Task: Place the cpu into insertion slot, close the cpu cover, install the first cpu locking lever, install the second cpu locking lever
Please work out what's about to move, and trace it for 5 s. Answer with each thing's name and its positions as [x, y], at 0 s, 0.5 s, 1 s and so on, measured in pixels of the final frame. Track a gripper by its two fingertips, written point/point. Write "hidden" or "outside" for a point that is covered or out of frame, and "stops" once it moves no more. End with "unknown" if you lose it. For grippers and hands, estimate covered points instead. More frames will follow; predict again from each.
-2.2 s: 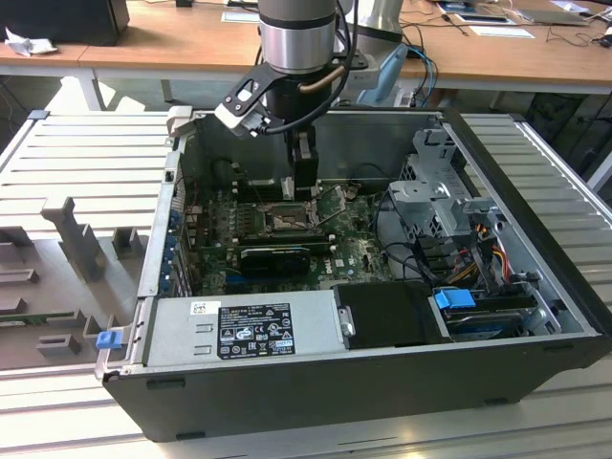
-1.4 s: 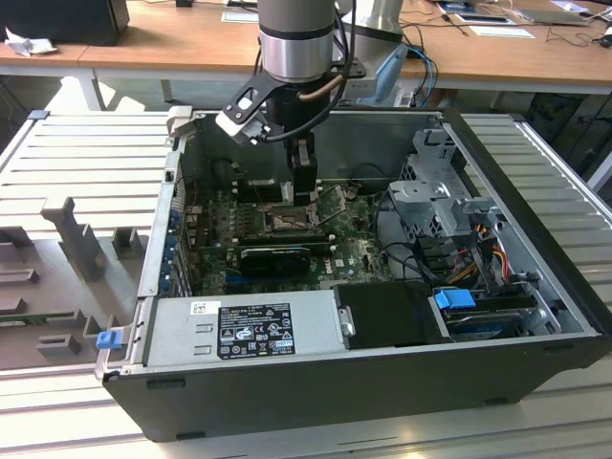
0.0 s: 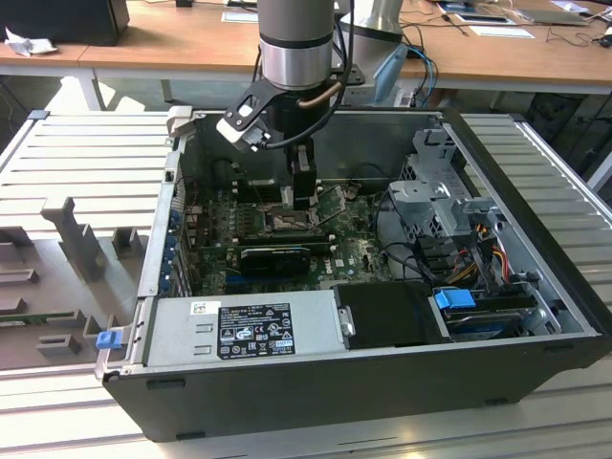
square silver CPU: [299, 197] [299, 201] [298, 205] [295, 207] [293, 209] [290, 211] [289, 212] stops
gripper: [302, 210]/[298, 190] [301, 214]/[298, 193] [300, 217]/[297, 197] [298, 219]/[295, 199] [291, 221]/[288, 202] [290, 225]/[287, 206] stops

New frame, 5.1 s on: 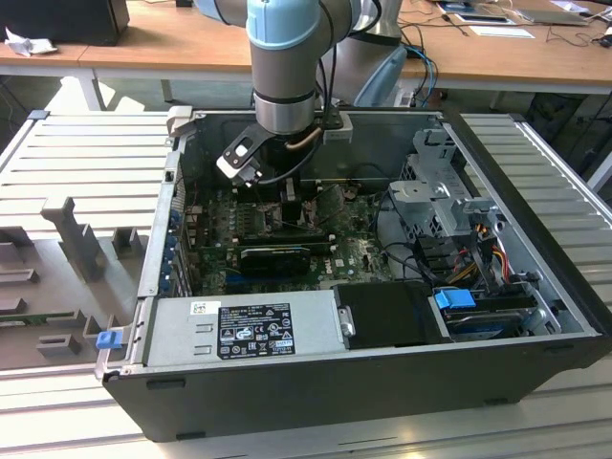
gripper: [290, 230]/[288, 211] [290, 230]/[287, 210] [291, 230]/[287, 207] [291, 228]/[287, 206] [290, 225]/[288, 210] [289, 218]/[289, 216] stops

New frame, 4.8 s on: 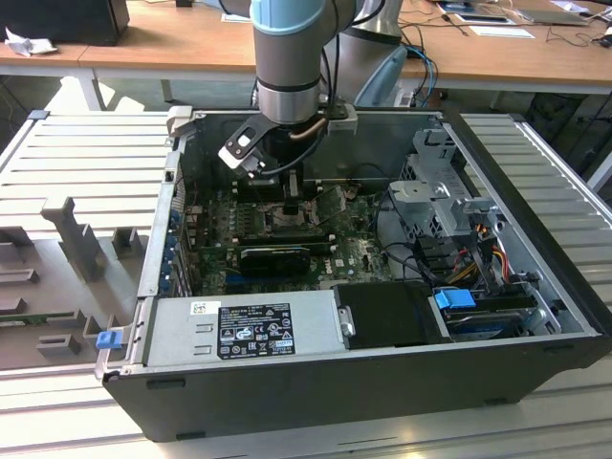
gripper: [292, 215]/[291, 215] [292, 211]/[292, 211] [292, 209]/[292, 209] [292, 207]/[292, 206] [292, 202]/[292, 202] [295, 201]/[295, 201] [296, 197]/[296, 196] [296, 194]/[296, 193] [296, 189]/[296, 188] [298, 185]/[298, 184] [304, 184]/[304, 184]

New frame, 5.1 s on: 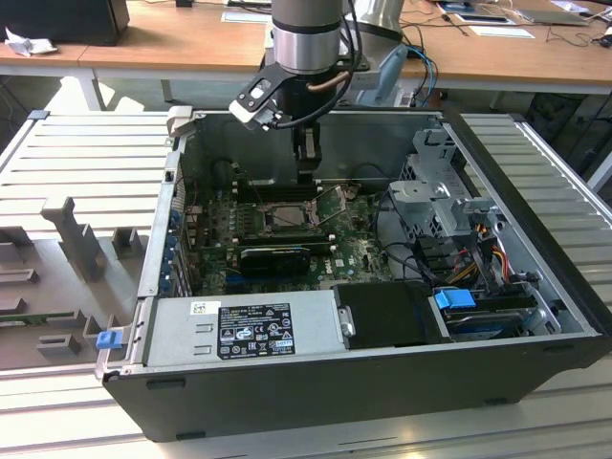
gripper: [306, 184]/[306, 184] [313, 184]/[312, 184] [317, 184]/[317, 184] [320, 184]/[320, 183] [323, 184]/[323, 183] [326, 183]/[326, 183] [328, 183]/[328, 183] [331, 184]/[331, 183] stops

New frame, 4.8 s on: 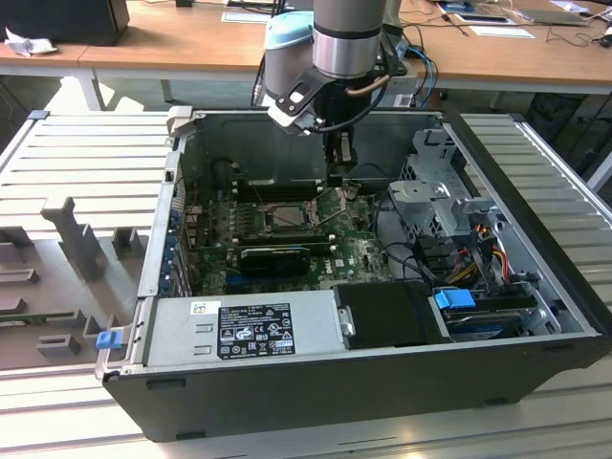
gripper: [334, 187]/[334, 186] [336, 187]/[336, 186] [345, 190]/[345, 190] [351, 194]/[351, 193] [358, 196]/[358, 196] [357, 200]/[357, 199] [351, 200]/[351, 200] [346, 200]/[346, 200] stops

